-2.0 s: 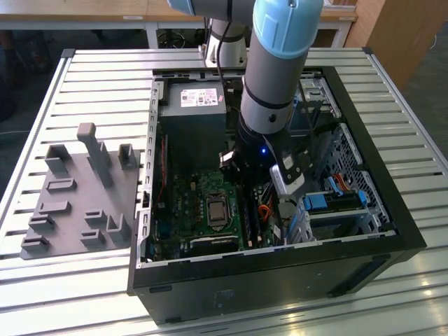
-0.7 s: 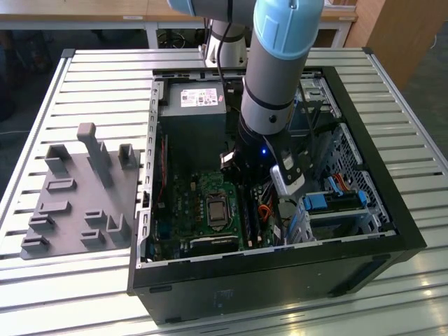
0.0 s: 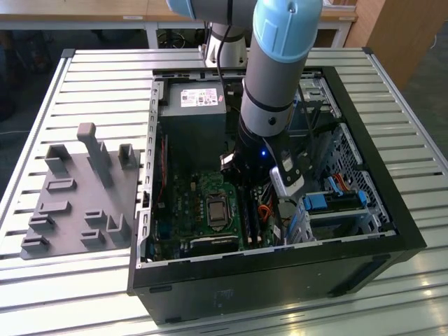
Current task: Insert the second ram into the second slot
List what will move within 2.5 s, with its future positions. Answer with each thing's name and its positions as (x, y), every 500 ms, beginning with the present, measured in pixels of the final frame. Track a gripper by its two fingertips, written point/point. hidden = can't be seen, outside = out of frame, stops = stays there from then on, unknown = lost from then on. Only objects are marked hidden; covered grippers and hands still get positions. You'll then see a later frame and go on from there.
black robot gripper: (244, 208)/(248, 207) (245, 206)/(248, 205) (245, 202)/(249, 201) (246, 201)/(249, 200) stops

